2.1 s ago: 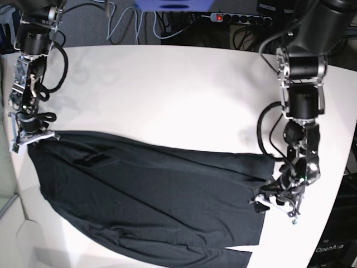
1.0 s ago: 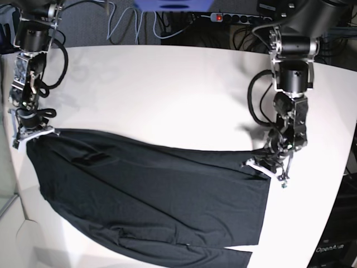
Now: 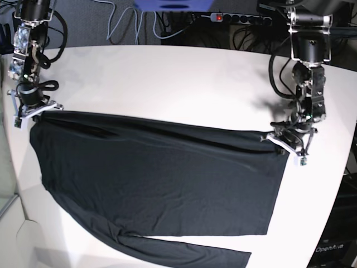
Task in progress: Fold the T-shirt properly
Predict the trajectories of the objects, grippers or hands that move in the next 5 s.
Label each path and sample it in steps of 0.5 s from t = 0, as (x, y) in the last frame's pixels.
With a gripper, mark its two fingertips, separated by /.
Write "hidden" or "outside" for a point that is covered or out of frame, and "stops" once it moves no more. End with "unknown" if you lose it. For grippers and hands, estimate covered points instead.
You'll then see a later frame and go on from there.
robot's left gripper: (278, 145)/(278, 145) (285, 138)/(285, 138) stops
robot's right gripper: (42, 121)/(41, 121) (34, 119)/(33, 119) (50, 128)/(48, 128) (75, 120)/(66, 120) (82, 120)/(73, 122) (82, 123)/(73, 125) (86, 122)/(77, 125) (92, 124)/(88, 125) (92, 125)/(91, 125) (89, 136)/(88, 137) (82, 150)/(81, 150)

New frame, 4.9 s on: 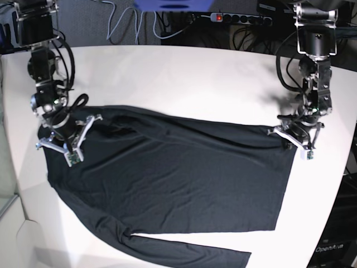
robot's right gripper: (87, 149)/(85, 150) (95, 138)/(90, 140) (103, 134)/(97, 138) (104, 127)/(98, 131) (108, 126)/(100, 131) (111, 129)/(97, 138) (112, 127)/(98, 135) (104, 138)/(103, 138) (100, 149)/(99, 150) (97, 156)/(96, 157) (97, 142)/(96, 142)

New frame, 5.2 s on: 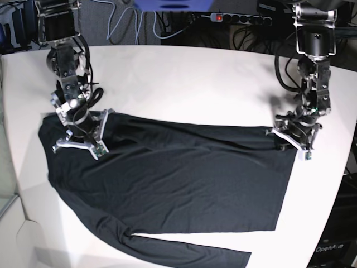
dark long-sleeved T-shirt: (162, 179) (163, 179) (165, 178) (165, 178) (165, 178) (165, 178) (165, 177) (166, 172) (166, 162) (167, 153) (167, 146)
robot's left gripper: (288, 138)/(278, 139) (290, 138)/(276, 140) (291, 138)/(277, 139) (290, 138)/(276, 139) (290, 138)/(276, 140) (290, 138)/(276, 140) (290, 138)/(276, 139) (291, 130)/(276, 130) (297, 121)/(283, 120) (297, 108)/(281, 108) (298, 96)/(283, 94)
robot's right gripper: (97, 148)/(96, 149) (93, 144)/(92, 145) (97, 133)/(82, 141) (83, 142)/(66, 149) (56, 143)/(50, 144) (58, 135)/(58, 135) (59, 126)/(58, 126) (55, 116)/(54, 116) (56, 101)/(55, 101) (51, 87)/(51, 87) (53, 79)/(52, 79)

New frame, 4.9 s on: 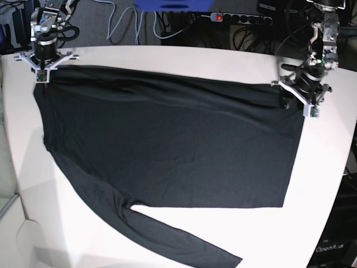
robot's left gripper: (297, 100)/(281, 98) (303, 93)/(288, 92) (303, 97)/(288, 95) (299, 94)/(283, 92) (301, 105)/(285, 102) (306, 100)/(290, 97) (320, 76)/(300, 75) (315, 71)/(298, 73) (310, 80)/(293, 82) (306, 85)/(290, 88) (307, 84)/(290, 87)
robot's right gripper: (53, 79)/(52, 79) (53, 79)/(52, 79) (52, 80)/(51, 80) (49, 82)/(48, 82) (45, 88)/(45, 88) (31, 88)/(30, 88) (36, 75)/(36, 75) (37, 70)/(36, 70) (34, 68)/(33, 68) stops

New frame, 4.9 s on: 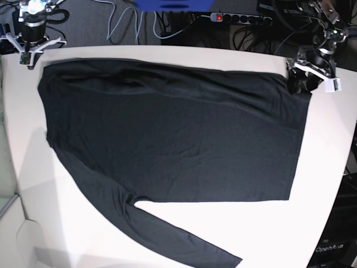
robot's left gripper: (307, 84)/(290, 87) (311, 79)/(295, 84) (310, 80)/(295, 85) (310, 83)/(295, 88) (312, 80)/(297, 85) (311, 80)/(297, 85) (308, 84)/(295, 89) (299, 86)/(296, 87) stops
robot's right gripper: (34, 67)/(33, 67) (34, 67)/(33, 67) (35, 63)/(34, 63) (38, 58)/(37, 58) (38, 58)/(37, 58) (38, 58)/(38, 58) (41, 57)/(40, 57) (41, 57)/(41, 57) (41, 59)/(38, 59) (35, 78)/(27, 77) (6, 74)/outside

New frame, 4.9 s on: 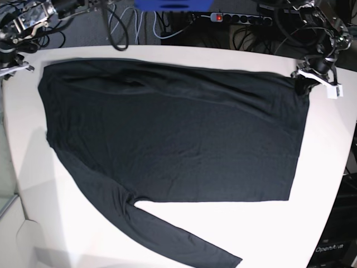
robot's right gripper: (10, 78)/(3, 75) (4, 75)/outside (5, 67)/outside (12, 65)/outside (31, 77)/(16, 73) (32, 82)/(13, 76) (38, 87)/(22, 79) (49, 76)/(34, 68) (57, 76)/(41, 67) (56, 74)/(51, 71) (60, 75)/(59, 75)

